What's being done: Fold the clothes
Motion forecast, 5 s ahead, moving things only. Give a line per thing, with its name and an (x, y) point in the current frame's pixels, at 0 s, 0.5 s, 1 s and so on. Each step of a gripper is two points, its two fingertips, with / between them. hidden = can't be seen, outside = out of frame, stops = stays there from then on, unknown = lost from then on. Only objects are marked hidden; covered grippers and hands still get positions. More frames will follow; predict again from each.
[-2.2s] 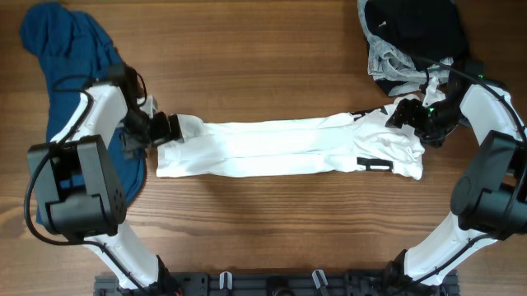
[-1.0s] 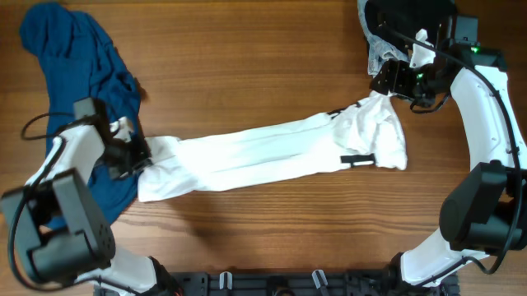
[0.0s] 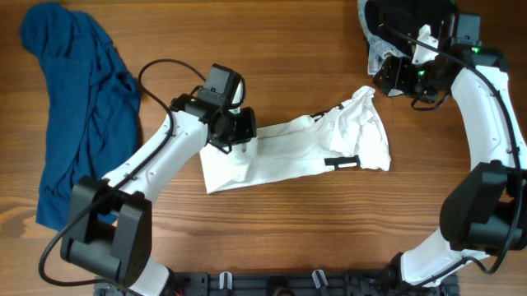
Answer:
white shirt with black print: (301, 146) (303, 146) (305, 146) (305, 146) (305, 146) (316, 142) (275, 148) (261, 152) (259, 153) (263, 152) (263, 157)
robot's left gripper: (253, 135)/(253, 135) (278, 133)/(294, 131) (215, 132)/(252, 121) (190, 130)/(226, 116) (190, 128)/(226, 114) (186, 127)/(223, 114) (116, 132)/(151, 111) (113, 133)/(148, 111) stops
robot's right gripper: (375, 80)/(403, 88) (375, 80)/(403, 89) (324, 108)/(348, 107) (381, 139)/(383, 139) (356, 120)/(386, 123) (379, 128)/(380, 129) (278, 105)/(279, 104) (246, 148)/(269, 136) (267, 140)/(267, 140) (256, 209)/(256, 209) (267, 133)/(283, 125)

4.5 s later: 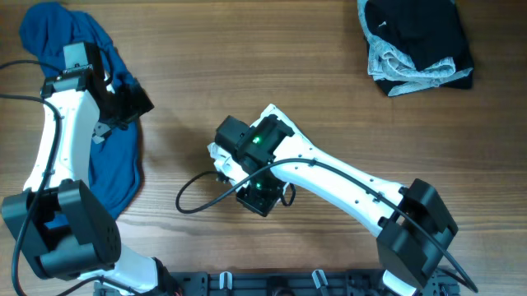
white shirt with black print: (263, 152) (263, 157) (290, 130) (303, 115) (309, 100) (333, 45) (451, 8) (422, 3) hidden hidden (399, 25)
robot's right gripper: (258, 212)/(260, 210) (270, 133)/(284, 126) (294, 109)/(305, 106) (269, 113)/(297, 97) (280, 125)/(285, 122) (332, 21)/(335, 20) outside outside (371, 10)/outside outside (409, 30)/(441, 37)

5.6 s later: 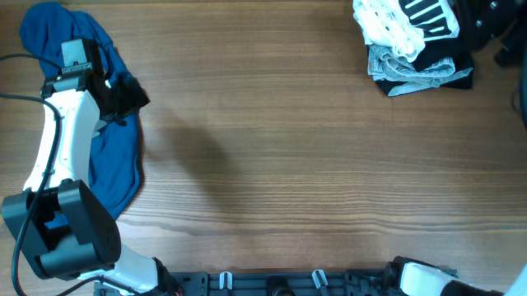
robot's left gripper: (106, 122)/(141, 100) (106, 122)/(141, 100) (105, 122)/(141, 100) (106, 122)/(141, 100) (106, 122)/(141, 100) (89, 90)/(129, 67) (107, 133)/(150, 122) (116, 151)/(157, 144) (125, 162)/(163, 153) stops
robot's right gripper: outside (424, 2)/(476, 14) (371, 144)/(415, 136) (369, 154)/(412, 147) stops

